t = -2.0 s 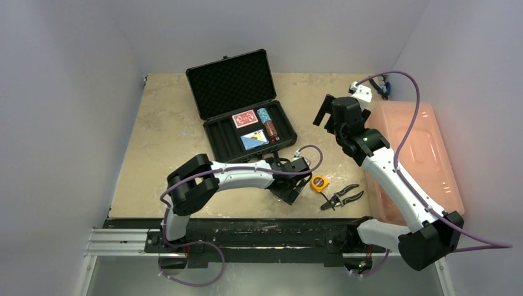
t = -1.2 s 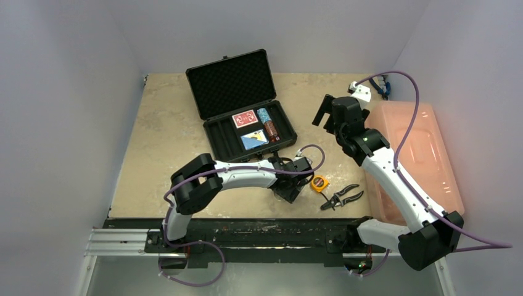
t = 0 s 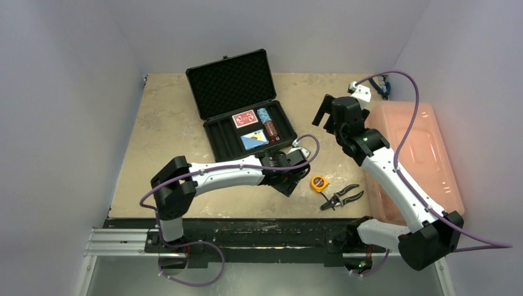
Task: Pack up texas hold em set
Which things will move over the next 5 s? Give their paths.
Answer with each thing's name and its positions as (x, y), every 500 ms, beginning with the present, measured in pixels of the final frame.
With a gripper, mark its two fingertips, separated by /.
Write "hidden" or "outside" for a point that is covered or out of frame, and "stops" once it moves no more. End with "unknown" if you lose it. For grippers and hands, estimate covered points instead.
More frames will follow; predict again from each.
clear plastic poker button: hidden hidden (256, 156) (248, 137) (244, 123) stops
robot's left gripper: (277, 182)/(288, 190) (271, 171)/(282, 179) (251, 149)/(264, 154) (241, 129)/(254, 132) (240, 117)/(253, 120) (240, 112)/(252, 113) (241, 113)/(253, 115) stops
robot's right gripper: (319, 114)/(343, 123) (321, 113)/(344, 122) (318, 113)/(342, 122) (315, 120)/(338, 129) (310, 123)/(333, 131) (308, 126)/(330, 133) (308, 131)/(331, 138) stops

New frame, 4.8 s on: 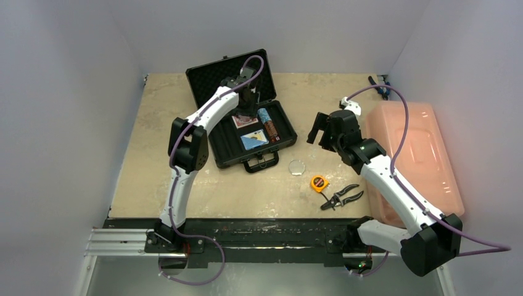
robot's left gripper: (241, 116)/(252, 117) (241, 115)/(254, 117) (235, 111)/(252, 112) (220, 107)/(244, 108) (202, 109)/(228, 112) (190, 117)/(217, 122) (185, 115)/(212, 119) stops
robot's right gripper: (310, 134)/(333, 141) (310, 135)/(333, 142) (310, 135)/(333, 142) (308, 136)/(330, 142) (300, 150)/(322, 155) (288, 167)/(310, 169) (287, 166)/(309, 168) stops

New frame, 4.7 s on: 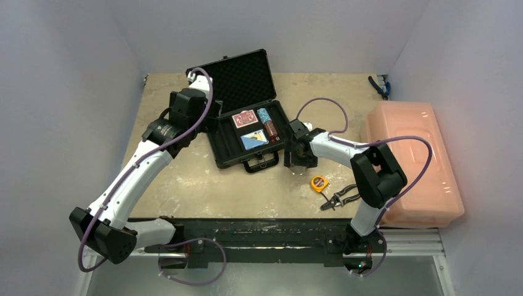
clear round dealer button: (297, 168) (297, 168) (297, 168) (297, 166) (297, 160) (299, 151) (294, 137) (276, 127) (264, 132) (254, 137) (254, 139)
robot's right gripper: (290, 166)/(307, 166) (290, 166)/(306, 166) (291, 166)/(305, 166) (289, 163)/(304, 164) (289, 159)/(304, 160) (291, 144)/(307, 144) (285, 127)/(300, 127) (270, 119)/(285, 119) (255, 123)/(270, 121) (247, 132)/(262, 129) (248, 137)/(262, 134)

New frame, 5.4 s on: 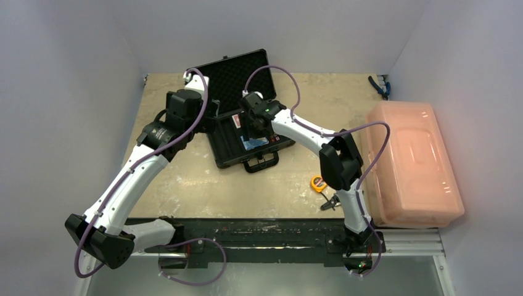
robot's left gripper: (182, 114)/(209, 119) (182, 114)/(209, 119) (182, 114)/(209, 119) (182, 114)/(209, 119) (184, 115)/(210, 120) (194, 124)/(216, 126) (196, 135)/(212, 132) (203, 140)/(214, 137) (210, 139)/(212, 138) (210, 143)/(212, 142) (211, 154)/(213, 152)
robot's right gripper: (247, 138)/(262, 135) (247, 139)/(261, 136) (247, 139)/(261, 136) (242, 137)/(263, 133) (244, 125)/(267, 122) (266, 135)/(289, 134) (274, 139)/(298, 140) (279, 142)/(302, 144) (280, 144)/(303, 145) (281, 147)/(304, 148) (283, 149)/(306, 150)

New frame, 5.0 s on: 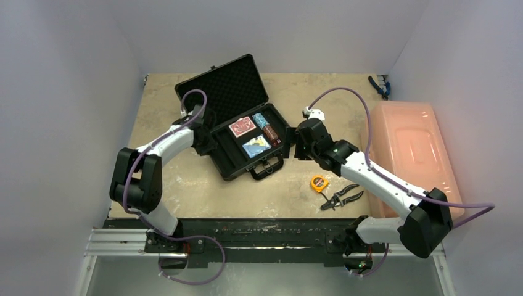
black poker case: (237, 118) (236, 123) (236, 128) stops
clear round dealer button: (257, 147) (260, 152) (263, 156) stops
clear plastic poker button: (242, 127) (243, 132) (244, 137) stops
robot's left gripper: (211, 154)/(213, 153) (215, 163)/(217, 162) (217, 170)/(219, 168) (210, 181)/(225, 174) (200, 179)/(222, 171) (182, 152)/(206, 145) (156, 130)/(181, 120) (148, 123)/(164, 110) (155, 111)/(161, 106) (170, 111)/(171, 111) (180, 113)/(180, 113)
robot's right gripper: (283, 150)/(306, 150) (285, 151)/(307, 152) (284, 152)/(307, 152) (285, 152)/(308, 153) (286, 153)/(309, 154) (292, 156)/(315, 157) (293, 159)/(316, 161) (293, 167)/(315, 169) (292, 170)/(313, 172) (294, 177)/(312, 179) (295, 181)/(306, 182)

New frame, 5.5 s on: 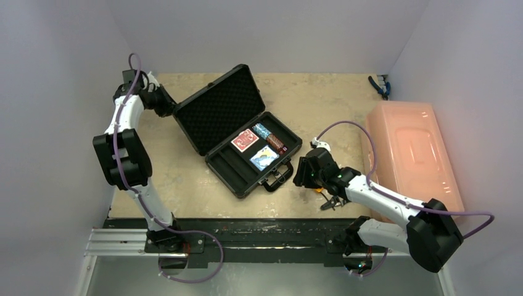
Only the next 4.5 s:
black poker case: (237, 132) (238, 132) (240, 133) (243, 135) (249, 141) (253, 151) stops
robot's left gripper: (185, 110)/(185, 110) (190, 111)/(190, 111) (193, 114)/(193, 114) (200, 122)/(200, 122) (206, 134)/(206, 134) (209, 142)/(209, 142) (214, 142)/(215, 142) (234, 140)/(234, 140) (249, 143)/(249, 143) (253, 153)/(253, 153)
robot's right gripper: (294, 180)/(304, 181) (294, 181)/(303, 182) (294, 181)/(303, 182) (294, 181)/(303, 182) (294, 181)/(303, 182) (294, 181)/(303, 182) (293, 181)/(302, 182) (291, 185)/(300, 186) (290, 187)/(292, 188) (287, 187)/(288, 187)

